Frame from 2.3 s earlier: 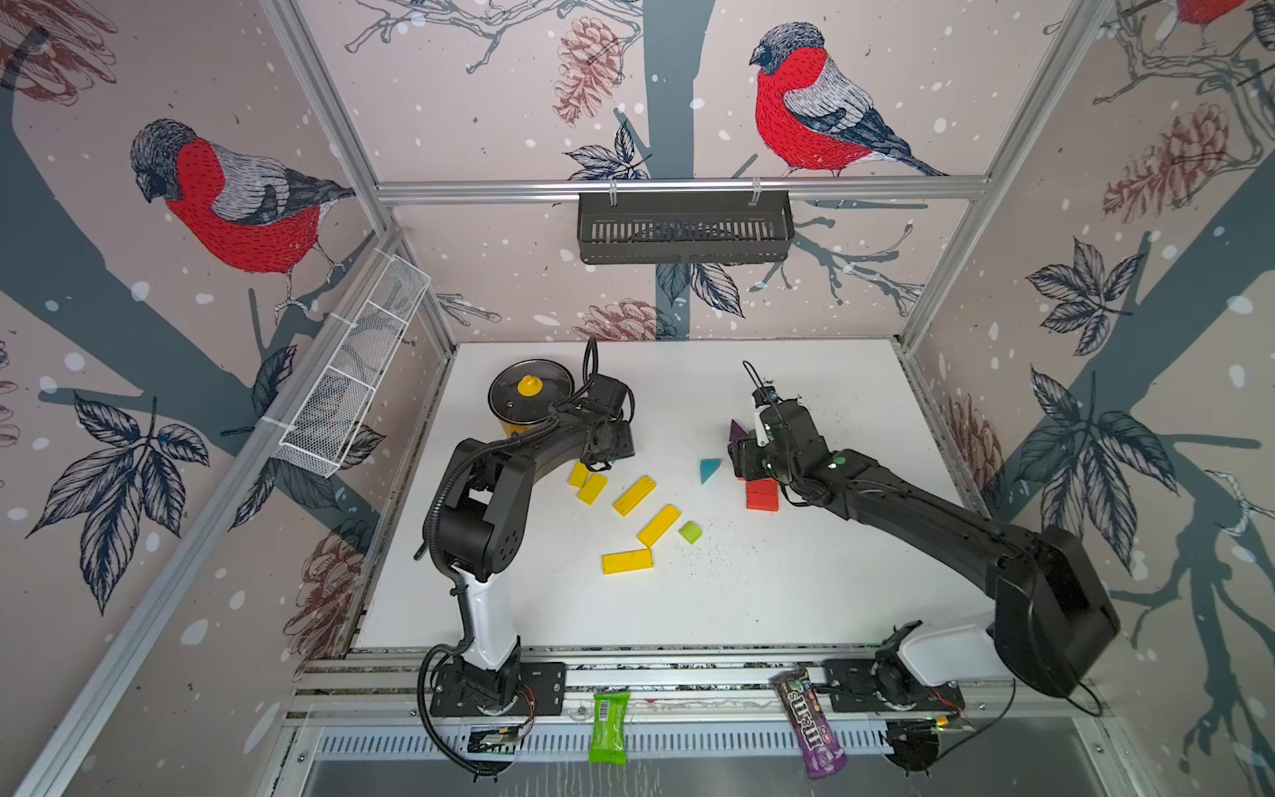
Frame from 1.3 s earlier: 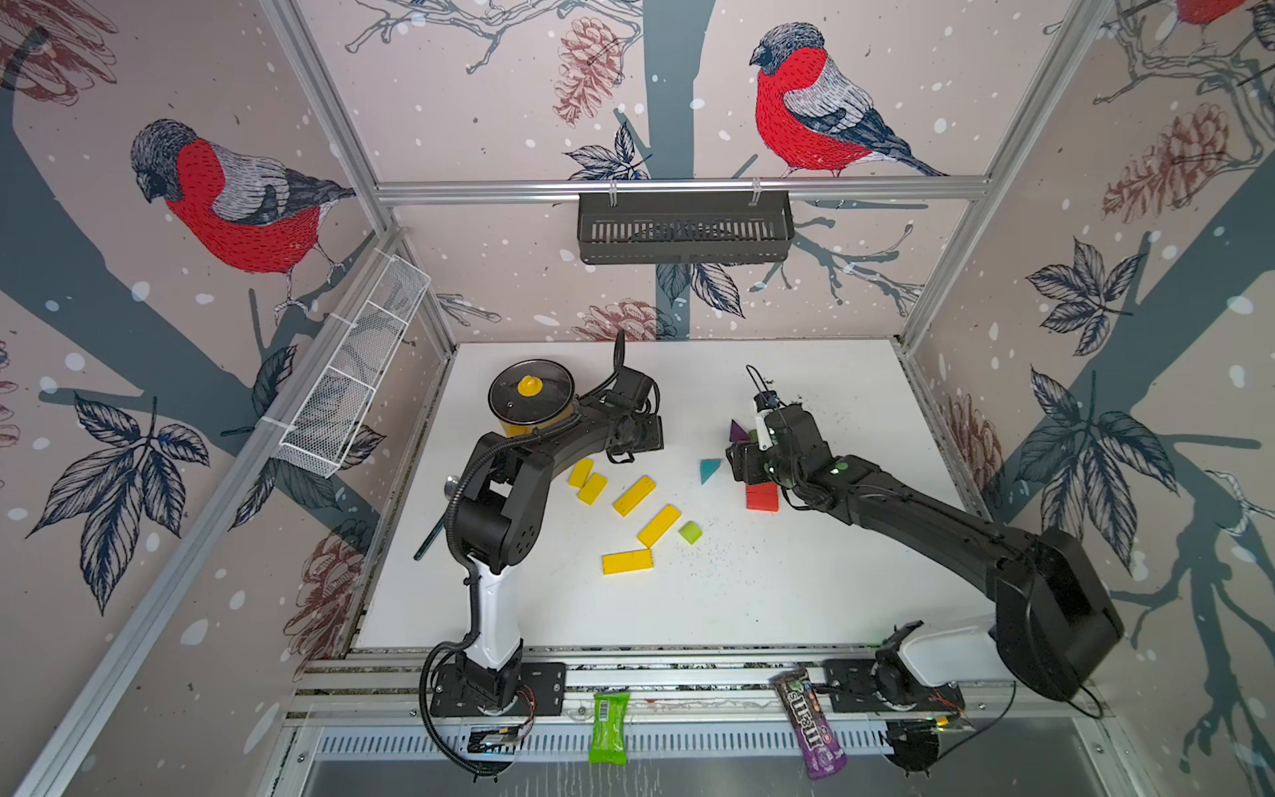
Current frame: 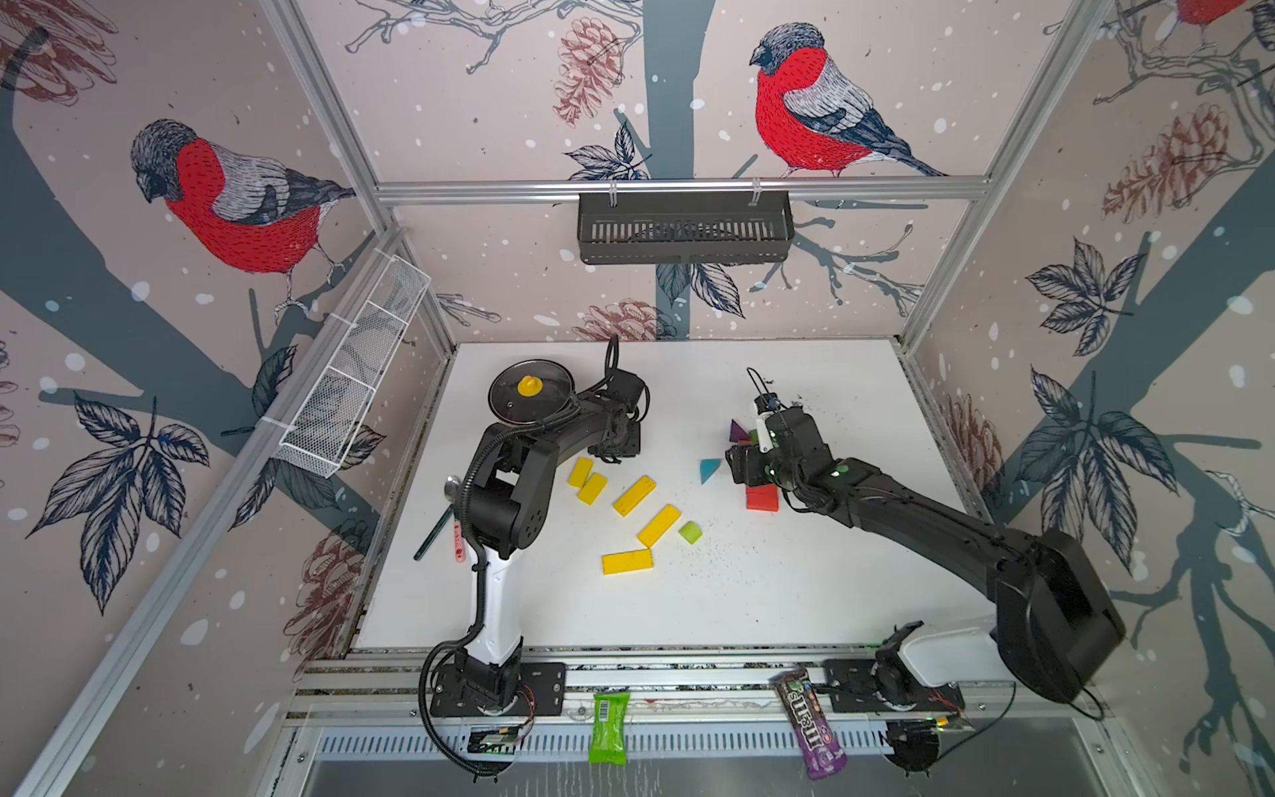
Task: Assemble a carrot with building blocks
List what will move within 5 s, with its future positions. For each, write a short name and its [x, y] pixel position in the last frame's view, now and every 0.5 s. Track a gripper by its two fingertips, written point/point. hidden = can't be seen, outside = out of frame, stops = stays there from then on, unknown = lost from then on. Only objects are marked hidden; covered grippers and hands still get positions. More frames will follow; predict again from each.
robot's left gripper: [610, 448]/[628, 448] [612, 447]/[624, 446] [599, 439]/[631, 438] [608, 435]/[626, 437] [609, 436]/[622, 437] [610, 436]/[622, 432] [624, 431]/[635, 422] [627, 437]/[637, 429] [622, 441]/[638, 429] [614, 427]/[639, 410] [569, 389]/[617, 369]
robot's right gripper: [728, 454]/[763, 449] [728, 455]/[763, 450] [727, 456]/[763, 450] [728, 455]/[764, 450] [729, 455]/[764, 450] [729, 455]/[765, 450] [731, 452]/[767, 447] [732, 452]/[768, 447] [732, 452]/[768, 447] [730, 452]/[775, 446] [761, 444]/[782, 443]

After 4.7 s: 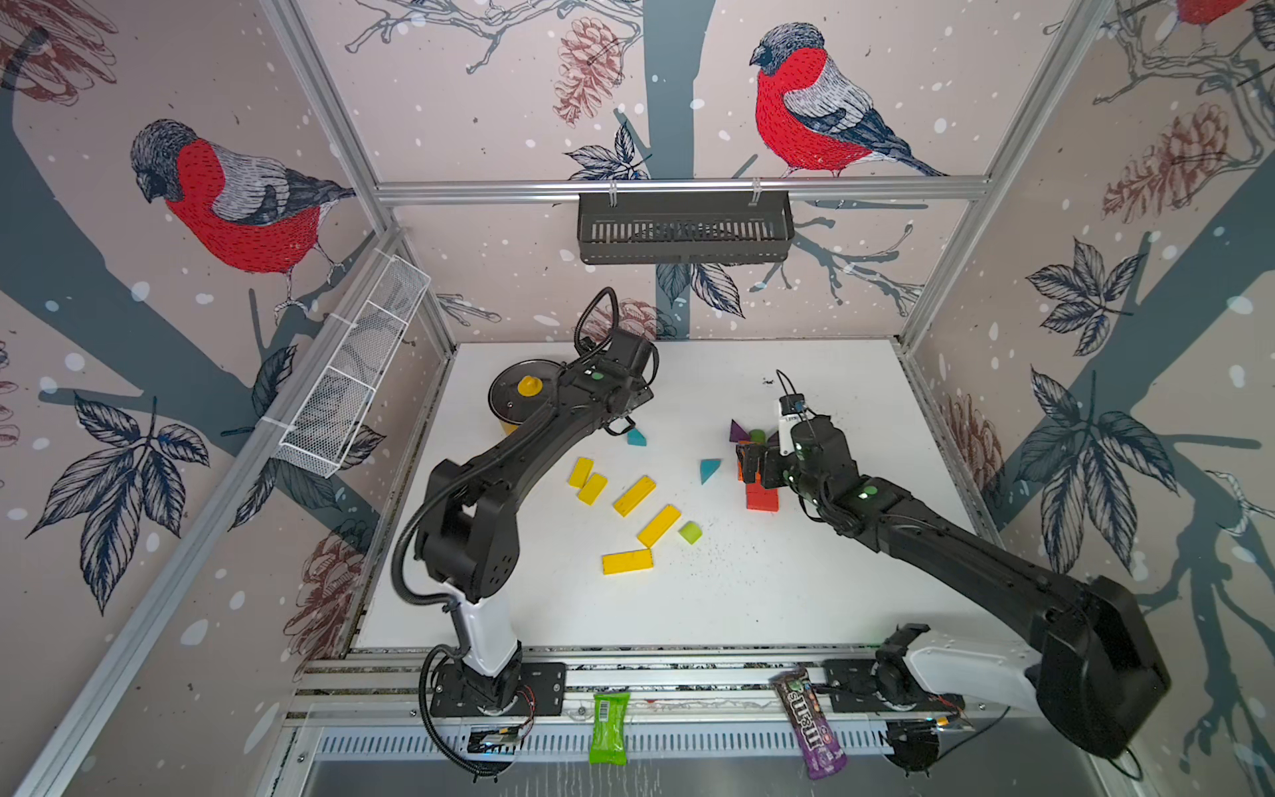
robot's left gripper: [603, 407]/[635, 389] [546, 390]/[593, 371] [560, 392]/[598, 373] [579, 400]/[613, 379] stops
robot's right gripper: [738, 448]/[785, 443] [719, 463]/[737, 456] [683, 525]/[702, 507] [687, 548]/[705, 532] [686, 537]/[696, 527] [671, 464]/[682, 455] [658, 452]/[667, 443] stops

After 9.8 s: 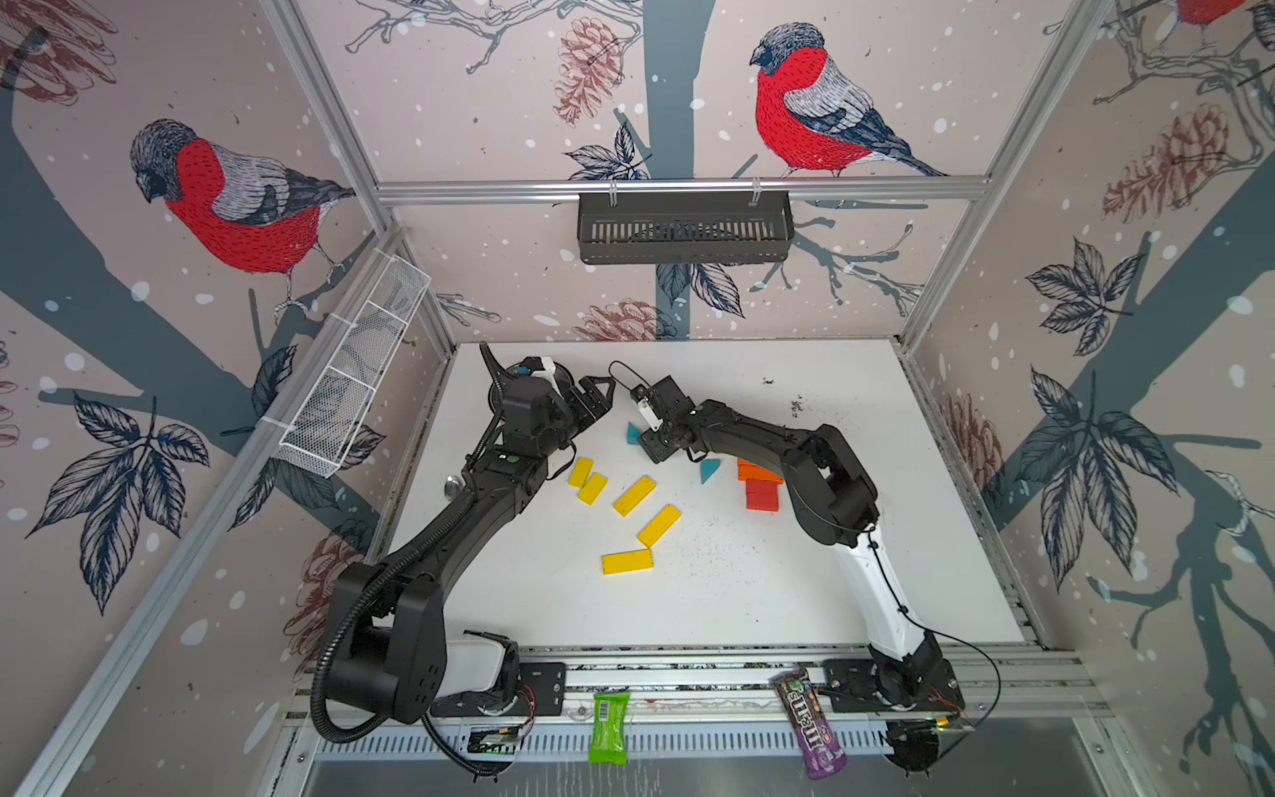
robot's right gripper: [646, 447]/[670, 428] [645, 448]/[671, 429] [700, 461]/[732, 451] [688, 474]/[718, 466] [659, 477]/[686, 464] [670, 482]/[699, 465] [695, 481]/[726, 466] [685, 473]/[716, 457] [678, 479]/[705, 463] stops

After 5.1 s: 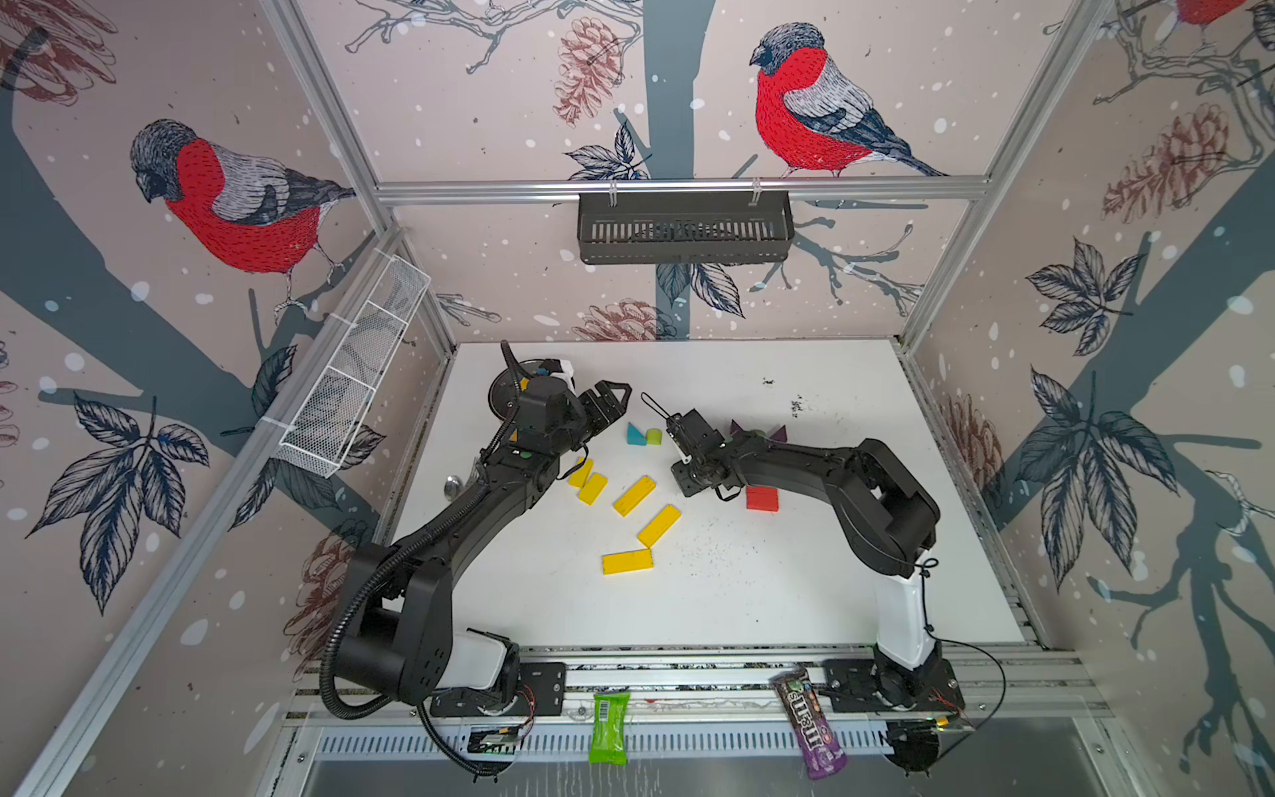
robot's right gripper: [681, 479]/[698, 470] [681, 472]/[698, 464] [670, 449]/[686, 442] [669, 437]/[686, 432] [668, 443]/[689, 439] [662, 445]/[684, 441] [664, 429]/[689, 426] [665, 435]/[687, 432] [662, 439]/[683, 435] [658, 436]/[681, 433] [670, 449]/[688, 444]

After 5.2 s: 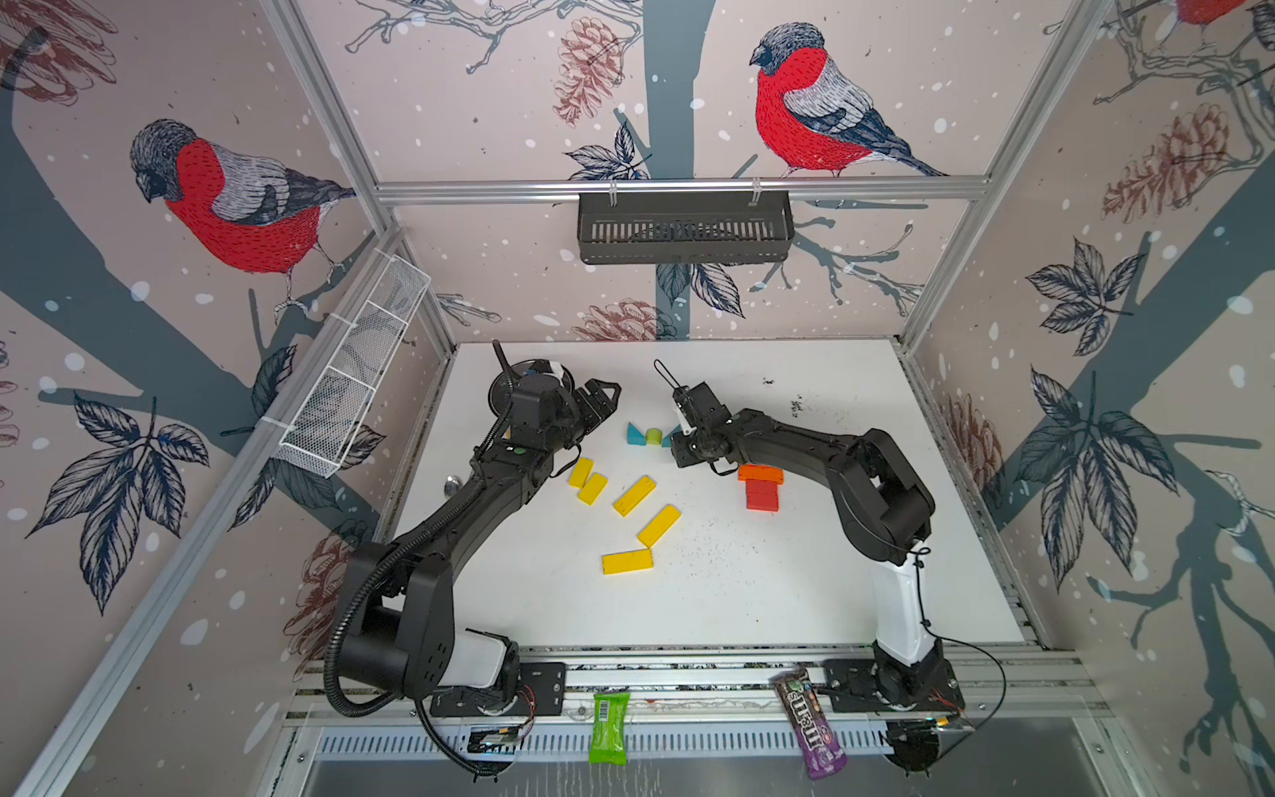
robot's left gripper: [594, 410]/[618, 387] [594, 410]/[618, 388] [594, 411]/[619, 388] [594, 411]/[619, 388] [594, 411]/[619, 389] [593, 410]/[618, 387] [546, 397]/[574, 366] [546, 399]/[573, 369] [549, 401]/[575, 371] stops
robot's right gripper: [673, 452]/[690, 447] [669, 452]/[686, 447] [668, 449]/[685, 444] [665, 449]/[682, 443] [663, 449]/[680, 443] [657, 450]/[681, 440] [622, 505]/[655, 471] [619, 511]/[651, 479] [627, 497]/[661, 473] [643, 471]/[684, 465] [638, 463]/[680, 461]

